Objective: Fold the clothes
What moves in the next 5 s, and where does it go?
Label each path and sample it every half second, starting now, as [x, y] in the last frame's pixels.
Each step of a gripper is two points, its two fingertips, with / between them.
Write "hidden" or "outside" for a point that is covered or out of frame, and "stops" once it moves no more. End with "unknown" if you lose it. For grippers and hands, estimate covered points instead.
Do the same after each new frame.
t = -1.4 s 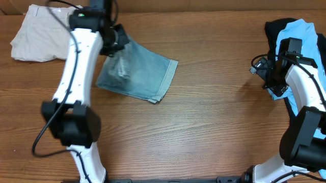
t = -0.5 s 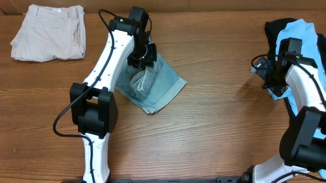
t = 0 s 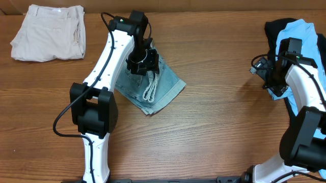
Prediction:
robot's left gripper: [147, 74]/[159, 72] [155, 68]/[168, 67] [170, 80]/[174, 80] [171, 90]/[172, 90] [138, 54]/[162, 55] [100, 49]/[118, 44] [111, 62]/[125, 58] [128, 72]/[130, 72] [123, 80]/[137, 72] [122, 66]/[138, 61] [137, 78]/[143, 77]

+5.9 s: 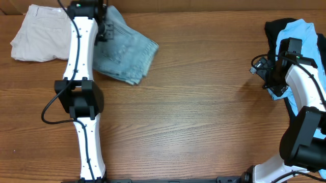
light blue denim shorts: [121, 49] [92, 36] [82, 31] [74, 27] [74, 27] [73, 27] [60, 26] [56, 24] [58, 25] [57, 26] [53, 31]
robot's left gripper: [103, 38]/[104, 38] [71, 28]/[72, 28] [62, 13]/[63, 13] [60, 13]/[61, 13] [60, 14]/[61, 13] [60, 14]/[61, 14] [39, 17]/[40, 17] [33, 15]/[34, 14] [34, 16]/[39, 14] [25, 15]/[35, 11] [29, 15]/[44, 10]

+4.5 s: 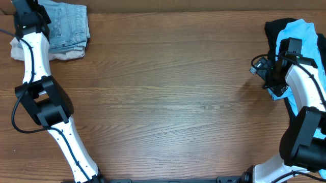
light blue denim shorts: [57, 26] [53, 31] [52, 33] stops
robot's left gripper: [24, 15]/[36, 11] [31, 14]/[46, 10] [32, 30]/[36, 29] [31, 47]/[36, 45] [26, 37]/[27, 37] [19, 20]/[26, 17] [36, 43]/[42, 40] [17, 25]/[41, 15] [63, 23]/[89, 15] [55, 52]/[86, 43] [61, 97]/[92, 89]

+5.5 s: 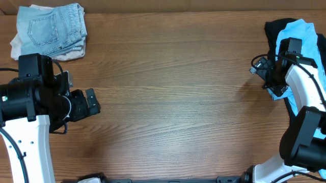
robot's left gripper: [71, 119]/[100, 106] [81, 97]/[108, 89] [98, 113]/[123, 112] [93, 110]/[119, 111] [86, 107]/[113, 107] stops
robot's right gripper: [254, 72]/[271, 88] [254, 72]/[272, 88] [254, 71]/[272, 88] [254, 71]/[272, 88] [254, 71]/[272, 88] [254, 71]/[272, 88] [254, 71]/[272, 88] [254, 72]/[272, 88] [259, 54]/[279, 70] [248, 90]/[267, 101] [245, 99]/[264, 108]

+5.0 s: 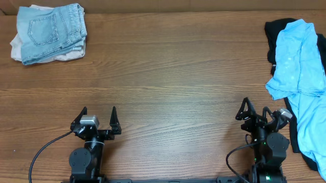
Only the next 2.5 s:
robot's right gripper: [245, 99]/[264, 108] [238, 103]/[261, 106] [237, 102]/[262, 102] [232, 104]/[257, 102] stops

